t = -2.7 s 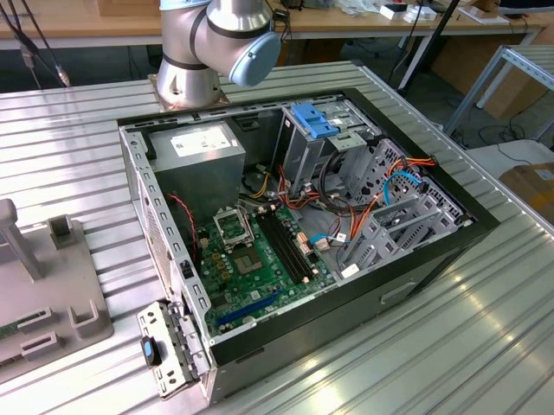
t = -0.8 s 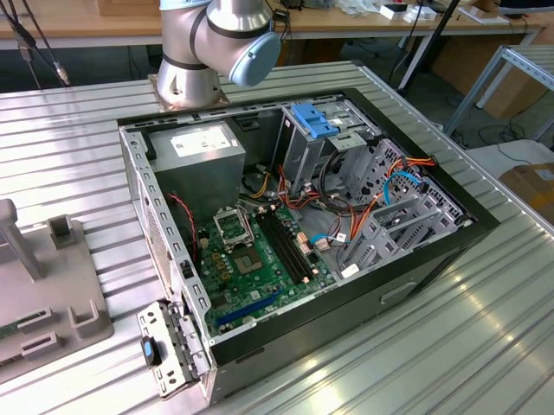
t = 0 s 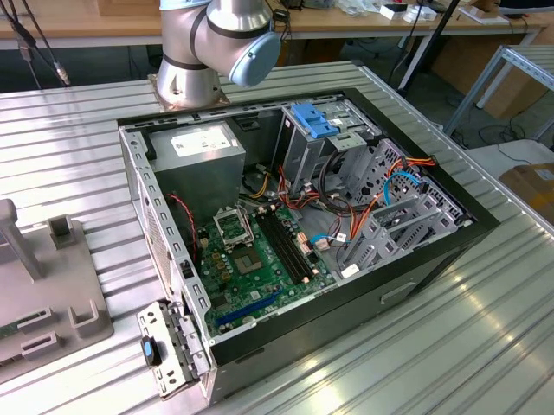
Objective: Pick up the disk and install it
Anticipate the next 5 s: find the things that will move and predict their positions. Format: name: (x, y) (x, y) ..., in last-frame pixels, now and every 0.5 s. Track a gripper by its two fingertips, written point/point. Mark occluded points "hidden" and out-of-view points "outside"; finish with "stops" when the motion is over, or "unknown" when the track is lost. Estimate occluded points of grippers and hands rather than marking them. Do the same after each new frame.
hard disk in blue caddy: hidden hidden hidden hidden hidden hidden (3, 128) (4, 123) (6, 114) (8, 107) (9, 100)

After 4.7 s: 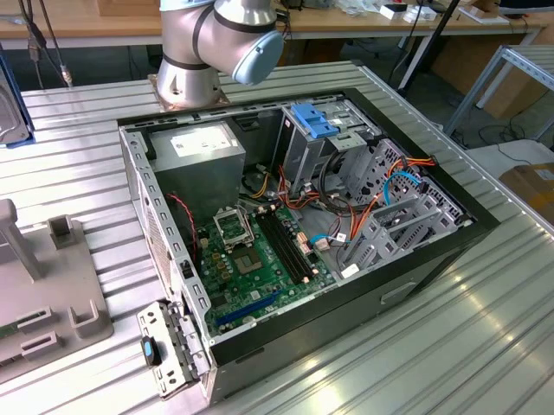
hard disk in blue caddy: (9, 104) (10, 97) (11, 91) (13, 85) (15, 80) (17, 78) (18, 75) (20, 72) (27, 70) (34, 68) (42, 67)

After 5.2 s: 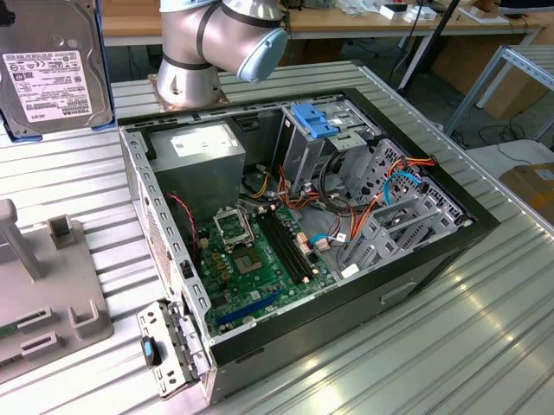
hard disk in blue caddy: (45, 67) (57, 66) (68, 65) (80, 64) (91, 63) (106, 62) (121, 61) (137, 59) (152, 58) (163, 57) (168, 56)
black robot gripper: (3, 23)/(3, 14) (16, 23)/(17, 13) (30, 23)/(31, 13) (44, 22)/(45, 13) (58, 22)/(59, 12) (75, 21)/(75, 12) (93, 21)/(93, 12) (111, 21)/(110, 12) (129, 21)/(127, 11) (141, 21)/(139, 11) (147, 21)/(144, 11)

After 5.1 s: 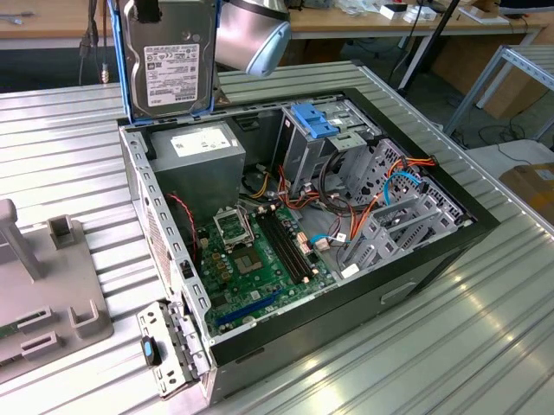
hard disk in blue caddy: (169, 56) (170, 56) (177, 56) (186, 56) (196, 54) (203, 54) (208, 53) (212, 53) (215, 53) (218, 53) (221, 53)
black robot gripper: (148, 21)/(145, 11) (149, 21)/(146, 11) (157, 21)/(155, 11) (168, 20)/(165, 11) (180, 20)/(177, 10) (188, 20)/(185, 10) (194, 20)/(190, 10) (199, 20)/(194, 10) (202, 20)/(198, 10) (205, 20)/(201, 10) (209, 20)/(204, 10)

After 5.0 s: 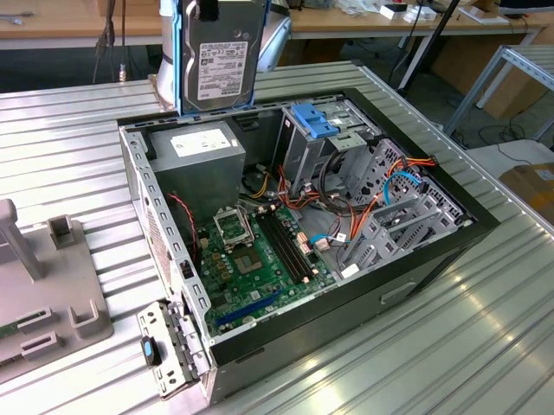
hard disk in blue caddy: (221, 53) (226, 52) (231, 51) (235, 51) (235, 51) (236, 51) (238, 53) (244, 60) (250, 67) (261, 81) (267, 89)
black robot gripper: (209, 20)/(204, 10) (215, 20)/(210, 10) (221, 20)/(216, 10) (225, 20)/(220, 10) (225, 20)/(220, 10) (226, 20)/(221, 10) (229, 22)/(224, 13) (236, 29)/(230, 19) (242, 36)/(237, 26) (255, 51)/(250, 40) (263, 60)/(257, 48)

